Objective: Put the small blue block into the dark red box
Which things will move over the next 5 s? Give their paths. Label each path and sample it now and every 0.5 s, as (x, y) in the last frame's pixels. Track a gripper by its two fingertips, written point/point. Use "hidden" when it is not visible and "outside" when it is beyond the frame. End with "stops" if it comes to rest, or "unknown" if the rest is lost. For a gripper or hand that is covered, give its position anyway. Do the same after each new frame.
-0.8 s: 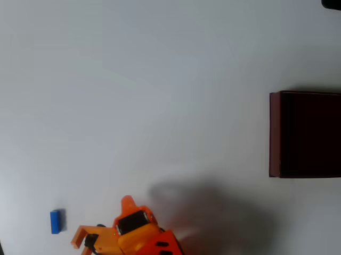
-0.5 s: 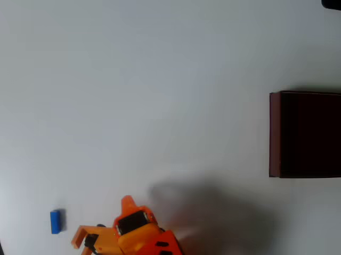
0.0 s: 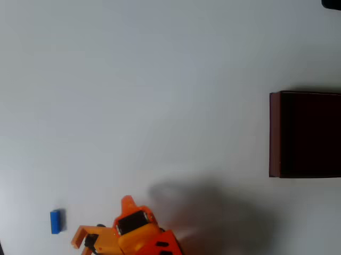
orange robot gripper: (127, 197)/(126, 201) (131, 194)/(130, 199) (136, 199)/(132, 206) (119, 229)/(93, 233) (89, 242)/(53, 239) (74, 236)/(44, 232) (68, 230)/(46, 227) (61, 224)/(49, 223) (82, 203)/(72, 206) (116, 180)/(105, 188) (178, 165)/(161, 180)

